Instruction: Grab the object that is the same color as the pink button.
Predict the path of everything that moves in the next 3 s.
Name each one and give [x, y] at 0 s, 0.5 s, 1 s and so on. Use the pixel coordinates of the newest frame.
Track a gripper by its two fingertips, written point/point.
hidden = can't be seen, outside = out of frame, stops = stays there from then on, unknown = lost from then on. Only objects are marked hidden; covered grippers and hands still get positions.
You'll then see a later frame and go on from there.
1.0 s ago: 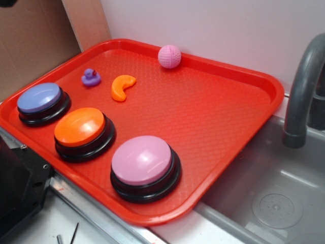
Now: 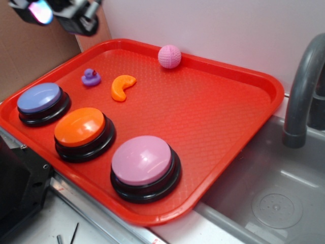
pink knitted ball: [170, 57] [170, 57] [170, 57] [170, 57] [167, 57] [148, 46] [123, 28]
robot's right gripper: [47, 21]/[84, 27] [108, 40]/[142, 43] [143, 44]/[173, 47] [154, 51]/[183, 56] [158, 54]/[179, 58] [149, 53]/[168, 55] [121, 28]/[143, 29]

